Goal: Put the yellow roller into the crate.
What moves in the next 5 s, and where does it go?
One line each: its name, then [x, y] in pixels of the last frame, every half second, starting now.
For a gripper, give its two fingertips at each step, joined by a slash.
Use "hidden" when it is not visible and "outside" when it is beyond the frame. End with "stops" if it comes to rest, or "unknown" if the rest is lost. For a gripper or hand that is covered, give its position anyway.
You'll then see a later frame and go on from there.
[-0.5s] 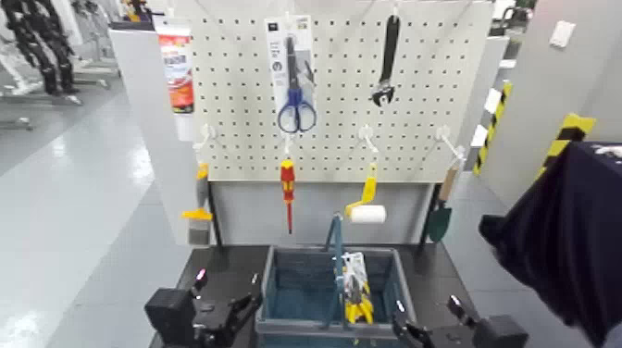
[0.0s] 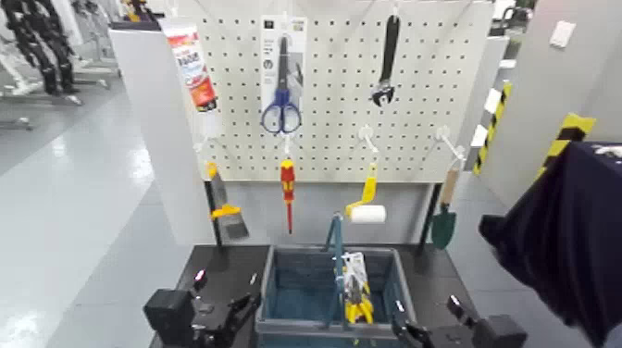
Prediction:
robot's right gripper: [396, 310]/[450, 302] [396, 295]/[447, 284] [393, 259]/[439, 243] [388, 230]/[428, 211] [377, 213]/[415, 192] [363, 204]/[395, 182] [357, 201]/[384, 181] [360, 190]/[370, 183] [364, 186]/[365, 186] [365, 184]/[366, 183] [365, 180]/[366, 179]

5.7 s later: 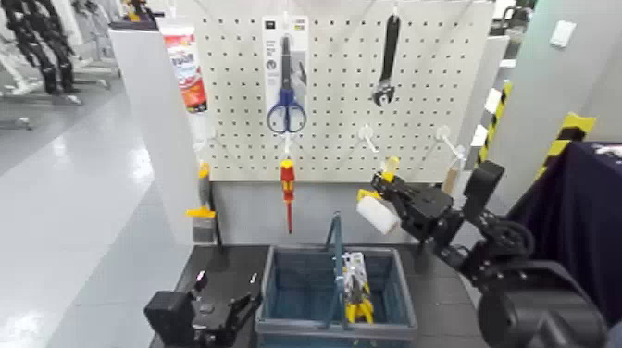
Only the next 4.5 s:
yellow paint roller: [380, 200] [381, 227] [366, 258] [352, 275] [326, 302] [312, 318] stops
robot's right gripper: [377, 180]/[378, 179] [383, 206]/[384, 206] [367, 238]/[368, 237] [350, 255]/[350, 254] [341, 261]/[352, 258] [349, 262]/[378, 251] [367, 259]/[408, 246] [399, 267]/[451, 258] [412, 289]/[470, 282] [414, 302]/[472, 294]

